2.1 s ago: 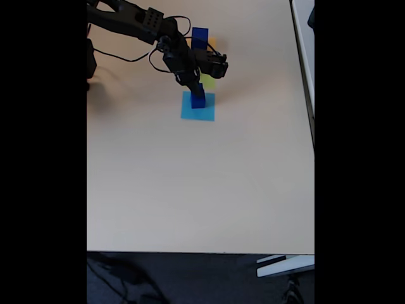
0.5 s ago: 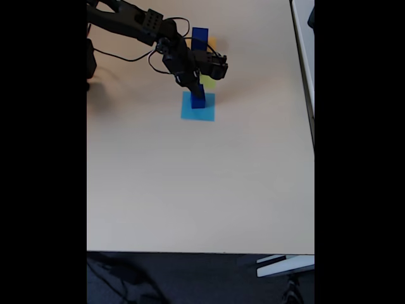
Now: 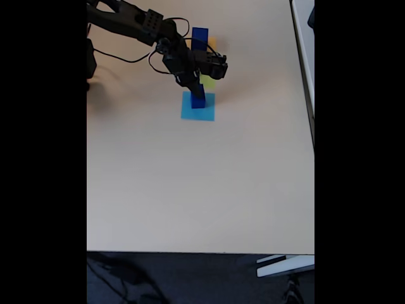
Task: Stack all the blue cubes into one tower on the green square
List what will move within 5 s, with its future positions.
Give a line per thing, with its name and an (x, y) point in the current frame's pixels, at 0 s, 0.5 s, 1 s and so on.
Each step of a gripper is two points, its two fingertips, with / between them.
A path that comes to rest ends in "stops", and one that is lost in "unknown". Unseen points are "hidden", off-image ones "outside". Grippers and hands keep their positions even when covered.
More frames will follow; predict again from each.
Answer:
gripper: (201, 90)/(202, 95) (202, 89)/(202, 96) (202, 90)/(203, 99) (202, 90)/(203, 99) (202, 90)/(203, 99) (202, 90)/(203, 99) (204, 84)/(206, 93) (208, 79)/(209, 87) (214, 68)/(214, 68) (218, 50)/(218, 50) (214, 59)/(214, 61)

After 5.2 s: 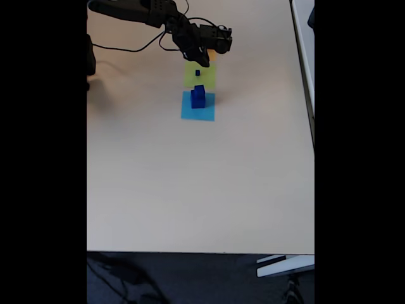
gripper: (211, 62)/(211, 65) (207, 66)/(207, 73) (201, 68)/(201, 75) (201, 68)/(201, 73) (200, 70)/(200, 74) (201, 70)/(201, 73) (201, 70)/(201, 73) (202, 68)/(202, 72) (202, 68)/(202, 72) (200, 69)/(200, 73) (199, 70)/(199, 74)

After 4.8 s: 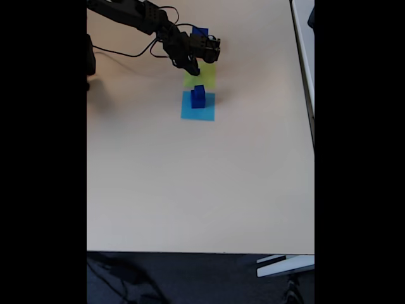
tiny blue cube: (197, 72) (197, 72) (198, 72) (198, 73) (199, 73) (200, 77) (202, 80) (204, 84) stops
gripper: (199, 69)/(199, 74) (200, 71)/(200, 75) (200, 71)/(200, 73) (200, 71)/(200, 72) (201, 71)/(201, 73) (210, 68)/(211, 69) (207, 81)/(207, 82) (205, 81)/(205, 83) stops

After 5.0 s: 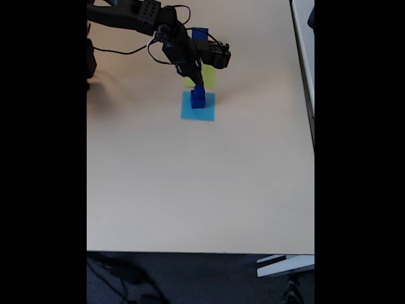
gripper: (203, 82)/(203, 83) (202, 84)/(202, 85) (202, 84)/(202, 85) (202, 84)/(203, 86) (204, 84)/(205, 94) (224, 58)/(227, 68) (224, 31)/(227, 50) (218, 27)/(219, 51) (218, 21)/(221, 47) (209, 32)/(209, 57) (205, 37)/(205, 54)

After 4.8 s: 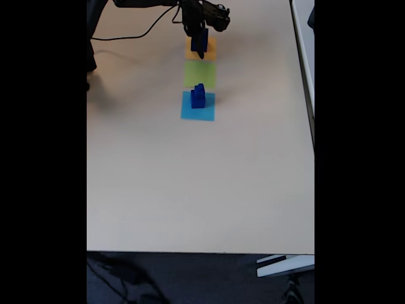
large blue cube: (199, 40) (199, 39) (202, 43) (201, 55) (202, 62) (202, 65) (202, 67) stops
gripper: (205, 35)/(205, 60) (205, 37)/(205, 48) (207, 40)/(208, 52) (206, 51)/(207, 63) (209, 59)/(210, 71) (208, 62)/(209, 74) (208, 64)/(208, 77) (208, 66)/(208, 78) (208, 65)/(207, 78) (208, 63)/(207, 81) (220, 50)/(222, 68)

